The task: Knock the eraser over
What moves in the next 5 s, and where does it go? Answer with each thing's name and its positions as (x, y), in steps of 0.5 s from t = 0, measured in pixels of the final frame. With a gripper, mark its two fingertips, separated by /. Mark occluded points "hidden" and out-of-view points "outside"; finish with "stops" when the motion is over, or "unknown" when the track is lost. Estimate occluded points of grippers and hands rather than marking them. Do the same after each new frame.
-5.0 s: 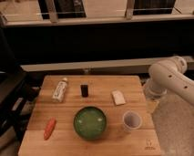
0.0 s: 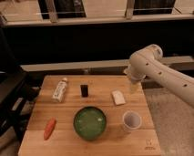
robot's right gripper: (132, 93)/(126, 74) (129, 91)/(123, 72) (126, 87)/(121, 73) (121, 82)/(119, 75) (118, 78)/(118, 77) (116, 78)/(115, 77) (114, 77)/(113, 76) (112, 78)/(112, 77) (110, 78)/(110, 77) (108, 78)/(108, 77) (107, 78)/(106, 77)

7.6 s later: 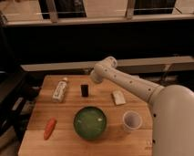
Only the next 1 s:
robot's right gripper: (92, 83)/(92, 82) (88, 86)/(88, 85) (86, 87)/(85, 86)

